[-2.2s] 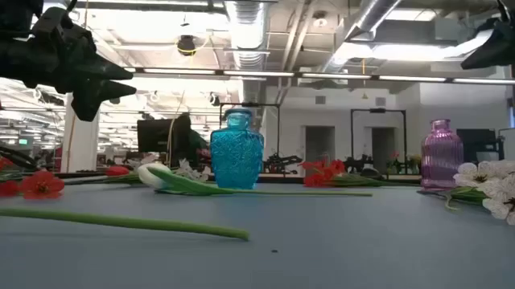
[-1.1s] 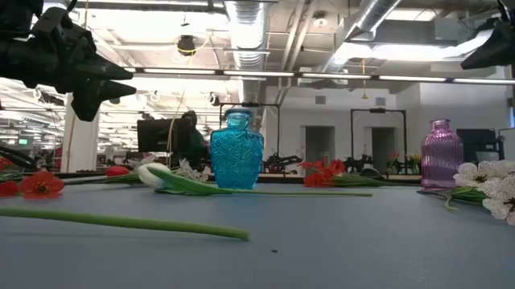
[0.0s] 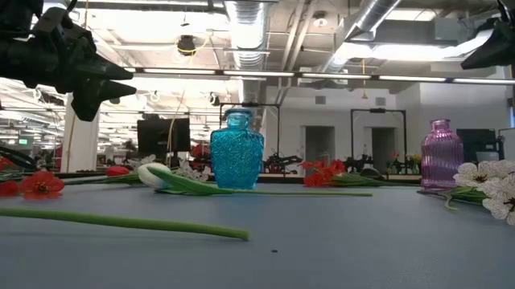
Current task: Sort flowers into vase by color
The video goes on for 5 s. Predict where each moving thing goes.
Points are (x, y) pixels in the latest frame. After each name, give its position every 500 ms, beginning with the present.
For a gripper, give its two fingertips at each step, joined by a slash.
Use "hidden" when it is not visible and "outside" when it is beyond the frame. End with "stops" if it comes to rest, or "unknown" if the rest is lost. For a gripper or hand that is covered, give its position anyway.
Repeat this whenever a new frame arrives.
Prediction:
white blossom sprig: (481, 188) (481, 188) (481, 188) (481, 188) (481, 188) (481, 188) (481, 188) (481, 188) (480, 188) (479, 189) (455, 171)
robot's left gripper: (134, 90)/(132, 78) (129, 90)/(128, 73) (140, 65)/(137, 47) (167, 49)/(167, 34) (193, 53)/(193, 40) (190, 46)/(189, 35) (183, 49)/(180, 39) (178, 59)/(176, 49) (176, 69)/(179, 60) (176, 70)/(180, 62) (172, 73)/(176, 66)
robot's right gripper: (459, 66)/(460, 67) (458, 65)/(459, 67) (428, 37)/(428, 39) (370, 24)/(370, 26) outside outside outside (418, 8)/(407, 14) (496, 136)/(451, 139) (460, 185)/(422, 183) (430, 197)/(415, 194)

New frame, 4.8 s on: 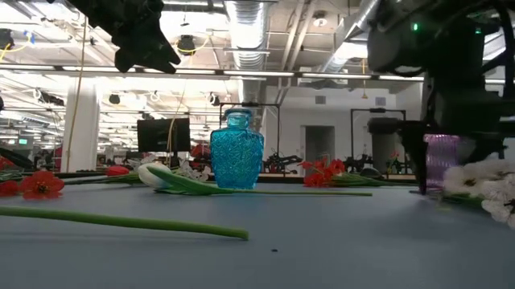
white blossom sprig: (478, 189) (419, 143) hidden (244, 6) (245, 15) (247, 28) (250, 42) (254, 57) (257, 71) (259, 81) (261, 83)
robot's left gripper: (175, 70)/(179, 62) (171, 74)/(175, 66) (171, 74)/(175, 66) (170, 74)/(173, 65) (164, 73)/(166, 65) (153, 76)/(156, 69) (153, 75)/(156, 67) (151, 74)/(154, 65) (147, 75)/(150, 65) (135, 79)/(135, 68) (130, 81)/(128, 70)
robot's right gripper: (451, 197)/(418, 193) (400, 172)/(398, 172) (314, 30)/(314, 30) outside (232, 21)/(232, 21) (241, 52)/(241, 52) (245, 68)/(247, 73) (248, 74)/(253, 93) (267, 73)/(270, 96) (329, 40)/(323, 75) outside/(387, 45)

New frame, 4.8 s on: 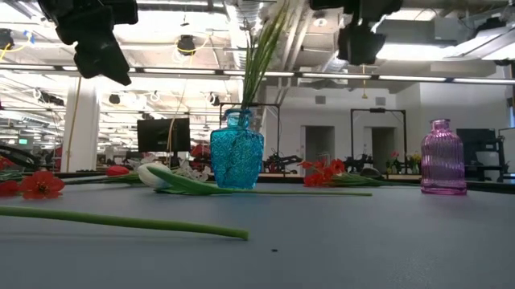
white tulip with green leaves: (217, 185) (217, 185) (217, 185) (217, 185) (217, 185) (209, 184) (176, 172) (168, 118) (161, 64) (158, 54) (160, 53)
robot's left gripper: (129, 81)/(128, 70) (133, 77)/(129, 66) (143, 78)/(133, 68) (190, 122)/(176, 112) (219, 174)/(214, 177) (210, 197)/(207, 201) (166, 159)/(165, 159) (151, 58)/(151, 57) (166, 48)/(166, 48) (168, 43)/(168, 42) (165, 48)/(165, 47)
robot's right gripper: (364, 13)/(354, 60) outside/(452, 29) outside/(457, 30) outside/(423, 35) outside/(414, 40) outside/(408, 42) outside/(397, 43) outside (245, 12)/(241, 32) (252, 53)/(248, 66) (251, 57)/(250, 60)

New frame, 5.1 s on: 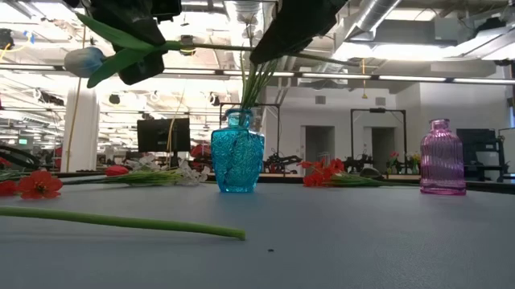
white tulip with green leaves: (161, 52) (181, 64) hidden hidden hidden hidden hidden hidden hidden (196, 4) (206, 6)
robot's left gripper: (162, 45)/(162, 45) (188, 37)/(181, 17) (188, 13)/outside outside outside outside outside outside outside (203, 7)/(203, 7) (217, 25)/(217, 25)
robot's right gripper: (251, 56)/(250, 57) (276, 48)/(276, 50) outside outside outside outside outside outside outside outside outside

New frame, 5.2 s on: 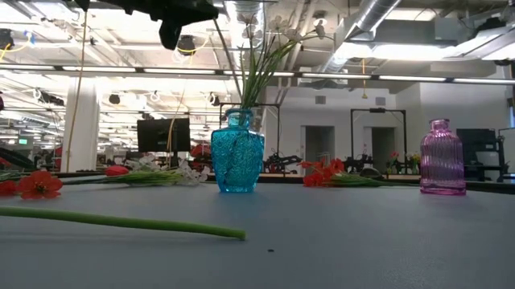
white tulip with green leaves: (210, 6) (207, 13) (216, 41) (226, 68) (222, 69) (217, 70) stops
robot's left gripper: (217, 12)/(217, 12) (214, 25)/(214, 25) (227, 51)/(227, 51) (233, 78)/(233, 77) (208, 94)/(209, 85) (124, 74)/(115, 60) (95, 66)/(83, 52) (110, 79)/(118, 71) (104, 158)/(116, 151) (108, 177)/(119, 172) (107, 186)/(109, 186)

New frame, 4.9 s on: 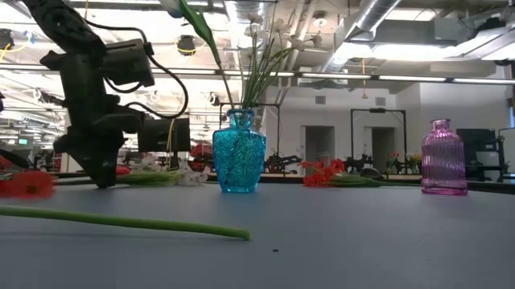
white blossom sprig: (149, 175) (156, 136) (163, 36) hidden hidden hidden hidden hidden hidden hidden hidden
red tulip with green leaves: (163, 175) (169, 177) (184, 177) stops
red blossom sprig: (19, 181) (31, 179) stops
robot's left gripper: (104, 189)/(109, 188) (147, 142)/(147, 142) (164, 44)/(164, 44) outside outside outside outside outside outside outside outside

